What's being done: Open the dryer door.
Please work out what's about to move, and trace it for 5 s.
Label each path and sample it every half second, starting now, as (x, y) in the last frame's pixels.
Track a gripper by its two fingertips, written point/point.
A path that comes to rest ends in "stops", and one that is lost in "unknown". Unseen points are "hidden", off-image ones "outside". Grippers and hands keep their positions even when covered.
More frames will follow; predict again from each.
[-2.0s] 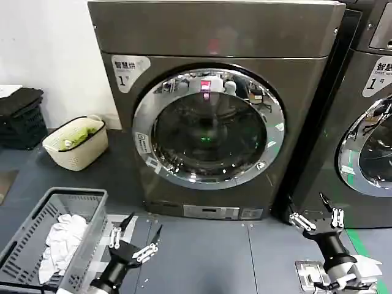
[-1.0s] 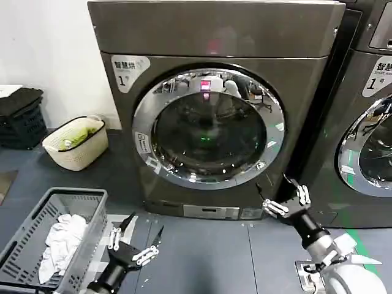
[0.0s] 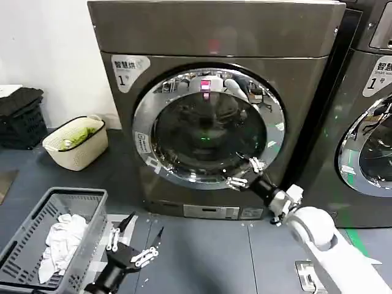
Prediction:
round glass dryer door with chrome rim: (209, 127) (209, 127) (209, 127) (209, 127) (209, 127) (209, 127) (209, 127) (209, 127) (208, 130) (207, 134) (206, 146)
left gripper: (135, 211)/(164, 227) (133, 211)/(162, 226) (132, 211)/(160, 226) (131, 211)/(160, 225) (130, 211)/(159, 225) (129, 211)/(159, 224) (128, 212)/(158, 224) (127, 212)/(158, 223) (126, 212)/(157, 223) (123, 212)/(155, 223) (118, 207)/(147, 221)
right gripper: (216, 171)/(236, 153) (202, 163)/(221, 148) (189, 162)/(205, 145) (176, 161)/(192, 144) (164, 161)/(179, 143) (154, 159)/(169, 143) (146, 157)/(161, 142) (140, 157)/(155, 140) (136, 168)/(152, 148) (139, 183)/(150, 160) (146, 212)/(153, 180)

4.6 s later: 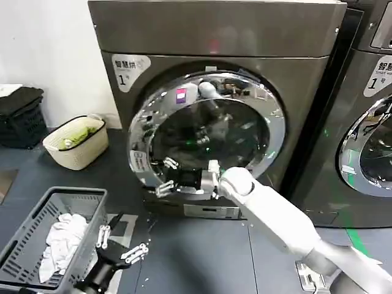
round glass dryer door with chrome rim: (206, 135) (206, 148) (212, 163) (222, 178) (230, 186) (233, 189) (235, 191) (246, 195) (271, 200) (311, 203) (338, 199)
left gripper: (123, 212)/(154, 222) (117, 206)/(146, 221) (94, 192)/(121, 207) (101, 183)/(125, 202) (132, 179)/(151, 201) (161, 177)/(177, 204) (192, 178)/(205, 208) (216, 178)/(228, 212) (238, 176)/(248, 209) (267, 176)/(279, 208) (298, 174)/(312, 206)
right gripper: (141, 187)/(151, 162) (148, 219)/(154, 184) (169, 245)/(165, 200) (197, 275)/(185, 218) (226, 278)/(215, 223) (258, 278)/(246, 233) (296, 266)/(296, 222) (343, 240)/(361, 206) outside outside outside

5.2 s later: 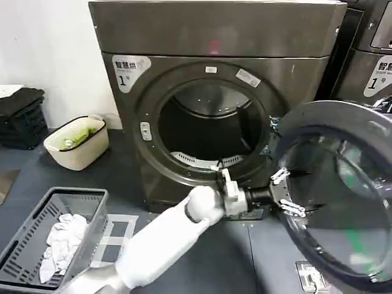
round glass dryer door with chrome rim: (346, 195) (352, 174) (350, 163) (350, 162) (352, 175) stops
left gripper: (311, 173)/(326, 205) (338, 167)/(354, 197) (330, 163)/(345, 191) (329, 163)/(344, 190) (351, 184)/(365, 221) (291, 198)/(303, 234) (227, 201)/(238, 233) (162, 195)/(170, 222) (106, 186)/(108, 214) (64, 183)/(58, 211) (39, 192)/(23, 215)

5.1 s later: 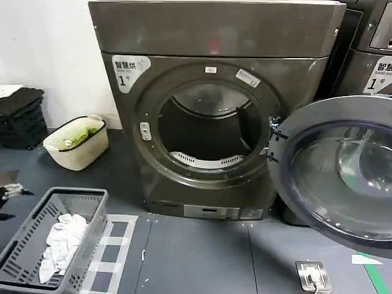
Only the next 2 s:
left gripper: (34, 194)/(16, 216) (36, 223)/(11, 239) (41, 233)/(16, 249) (45, 234)/(21, 251) (47, 235)/(23, 252)

